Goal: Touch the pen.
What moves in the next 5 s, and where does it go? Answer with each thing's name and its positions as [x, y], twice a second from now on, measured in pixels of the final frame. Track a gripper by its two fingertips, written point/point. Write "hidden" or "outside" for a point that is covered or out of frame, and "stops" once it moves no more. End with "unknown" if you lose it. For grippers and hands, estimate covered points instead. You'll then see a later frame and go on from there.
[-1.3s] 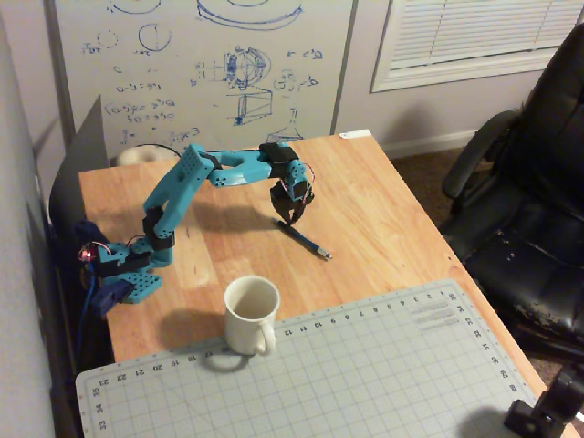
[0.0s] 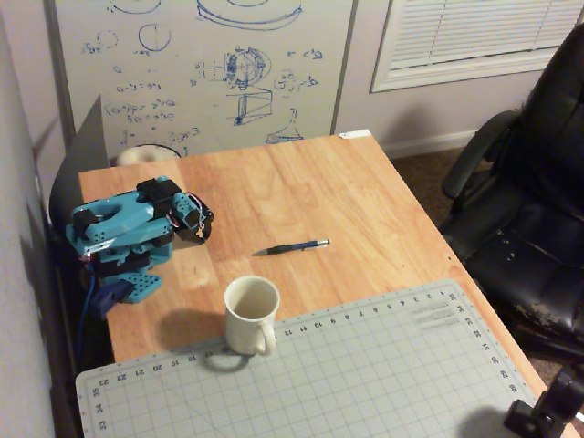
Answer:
robot gripper: [200, 244]/[203, 242] [200, 244]/[203, 242] [201, 240]/[205, 238] [204, 235]/[207, 232] [209, 219]/[213, 216] [237, 199]/[241, 196] [279, 210]/[283, 208] [299, 237]/[304, 235] [290, 242]/[294, 241] [286, 245]/[290, 244] [285, 246]/[289, 245]

